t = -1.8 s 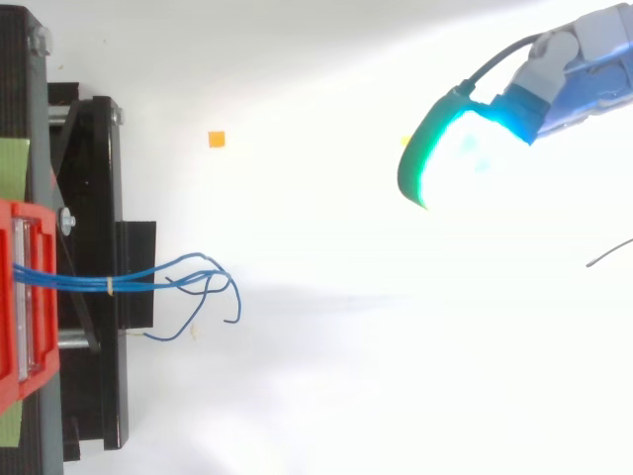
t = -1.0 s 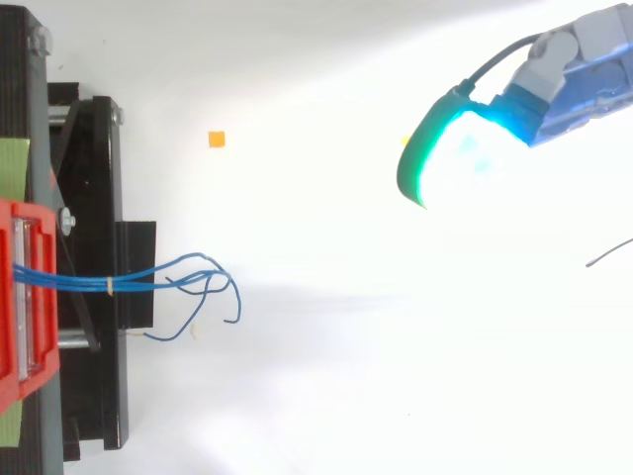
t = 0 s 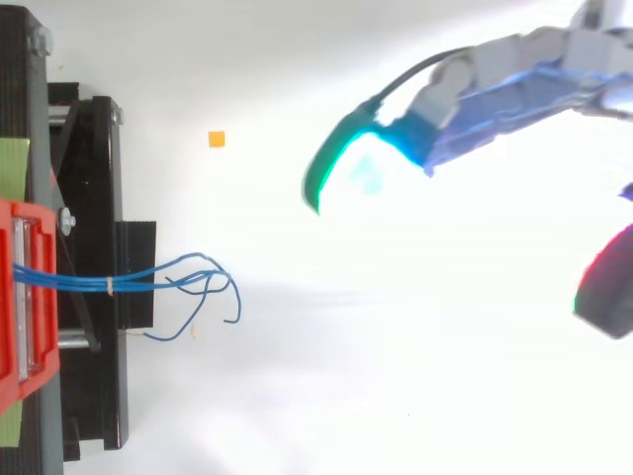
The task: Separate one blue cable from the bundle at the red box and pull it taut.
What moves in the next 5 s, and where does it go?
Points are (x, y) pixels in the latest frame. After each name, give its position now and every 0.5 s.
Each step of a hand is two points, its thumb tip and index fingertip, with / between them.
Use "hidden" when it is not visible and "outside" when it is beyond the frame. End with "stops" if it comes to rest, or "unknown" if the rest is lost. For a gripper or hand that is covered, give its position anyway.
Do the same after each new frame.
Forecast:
robot hand with glowing fingertips: (574, 313)/(334, 212) (391, 311)/(230, 217) (287, 319)/(170, 245) (236, 334)/(140, 287) (224, 335)/(136, 302) (218, 336)/(141, 312) (200, 353)/(133, 332) (191, 351)/(133, 334) (188, 341)/(135, 326) (181, 336)/(133, 328) (172, 329)/(132, 334)

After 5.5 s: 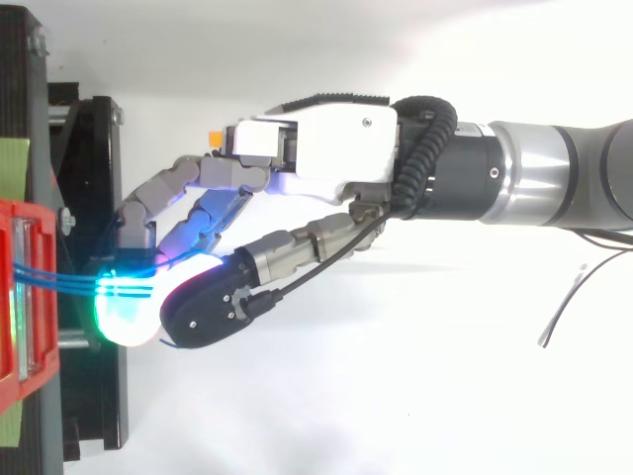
blue cable: (139, 272) (139, 268) (139, 270) (140, 270) (140, 270) (140, 271) (140, 271) (141, 271) (141, 271) (142, 272) (153, 260)
blue cable: (133, 290) (133, 284) (133, 285) (133, 287) (133, 287) (133, 286) (133, 288) (135, 292) (136, 296) (137, 299) (147, 299)
blue cable: (131, 300) (130, 294) (127, 295) (127, 297) (127, 297) (127, 297) (127, 300) (128, 304) (128, 308) stops
robot hand with glowing fingertips: (163, 323)/(131, 339) (168, 313)/(131, 332) (147, 314)/(114, 330) (150, 334)/(109, 341) (148, 338)/(108, 339) (144, 322)/(113, 328) (144, 315)/(117, 322) (151, 329)/(118, 326) (158, 344)/(119, 331) (161, 351)/(122, 333) (179, 363)/(124, 331)

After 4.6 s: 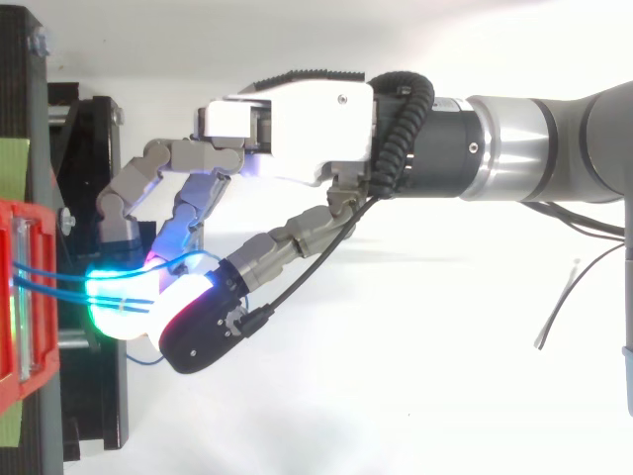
blue cable: (142, 272) (155, 257) (186, 248) (183, 243) (178, 246) (177, 252) (176, 254) (181, 256) (184, 259) stops
blue cable: (137, 300) (149, 299) (172, 299) (165, 291) (161, 293) (157, 298) (157, 300) (163, 293) (163, 292) (162, 299) (160, 305)
blue cable: (126, 312) (130, 313) (161, 311) (158, 305) (149, 311) (144, 314) (139, 316) (147, 320) (152, 319) (149, 324) (145, 330)
robot hand with glowing fingertips: (161, 352)/(123, 333) (183, 366)/(125, 331) (194, 367)/(139, 332) (185, 357)/(146, 324) (209, 367)/(159, 323) (195, 354)/(159, 328) (200, 362)/(168, 331) (222, 378)/(171, 332) (188, 341)/(171, 334) (200, 360)/(169, 337) (212, 379)/(167, 340)

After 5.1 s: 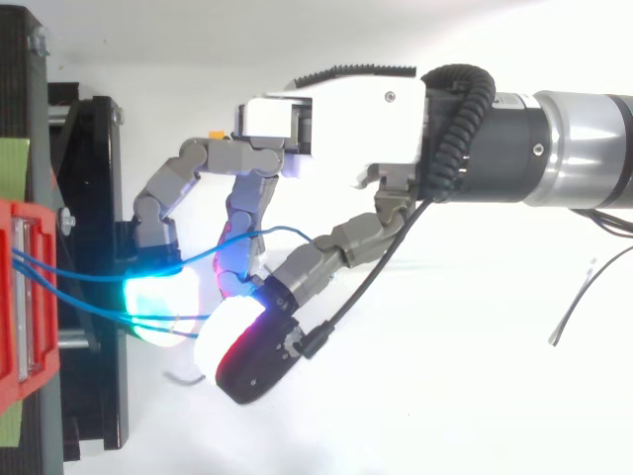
blue cable: (181, 262) (181, 265) (182, 268) (182, 275) (181, 279) (178, 260) (178, 261) (177, 251) (176, 245) (181, 216) (182, 198)
blue cable: (160, 307) (159, 311) (158, 315) (136, 305) (133, 311) (129, 319) stops
blue cable: (144, 332) (145, 339) (146, 347) (146, 365) stops
robot hand with glowing fingertips: (215, 383)/(166, 340) (207, 377)/(167, 341) (198, 371)/(168, 342) (232, 400)/(169, 350) (208, 375)/(165, 353) (199, 365)/(158, 345) (198, 357)/(156, 337) (196, 338)/(166, 322) (191, 332)/(168, 317) (174, 266)/(166, 270) (164, 229)/(167, 243)

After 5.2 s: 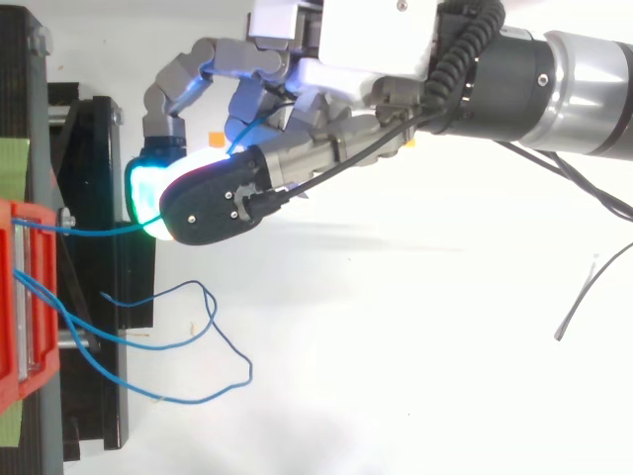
blue cable: (182, 192) (174, 205) (174, 210) (174, 237) (173, 254) (173, 261) (174, 265) (175, 267) (181, 268) stops
robot hand with glowing fingertips: (161, 217)/(168, 234) (144, 237)/(153, 249) (145, 244)/(153, 255) (152, 291)/(139, 287) (156, 318)/(133, 306) (159, 325)/(133, 315) (161, 328)/(137, 319) (161, 329)/(141, 321) (162, 327)/(148, 321) (165, 329)/(153, 320) (169, 338)/(156, 320)

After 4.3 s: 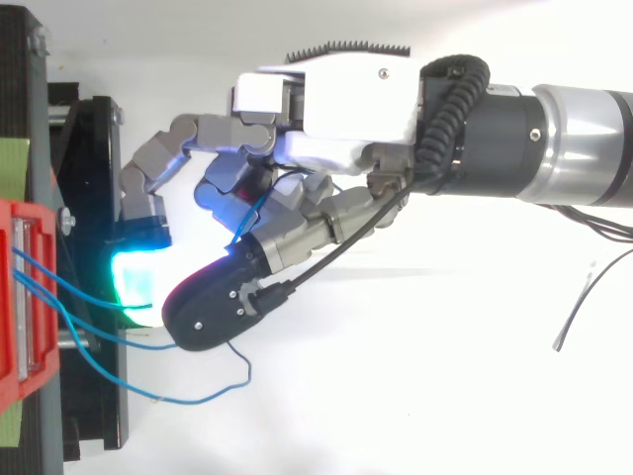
blue cable: (184, 268) (183, 268) (182, 268) (183, 268) (189, 265) (203, 270) (225, 272) (238, 277) (249, 284) stops
blue cable: (131, 322) (131, 322) (131, 322) (131, 321) (131, 317) (132, 317) (132, 318) (131, 327) (128, 338) (123, 350) (126, 347)
blue cable: (148, 364) (148, 364) (148, 364) (149, 363) (149, 360) (149, 359) (150, 355) (144, 363) (137, 375) (136, 381) (135, 381)
robot hand with glowing fingertips: (163, 326)/(152, 321) (168, 335)/(155, 320) (172, 344)/(158, 320) (176, 342)/(164, 318) (193, 332)/(186, 311) (219, 338)/(212, 314) (263, 342)/(257, 313) (297, 346)/(290, 317) (327, 350)/(319, 323) (333, 350)/(324, 325) (333, 350)/(324, 324)

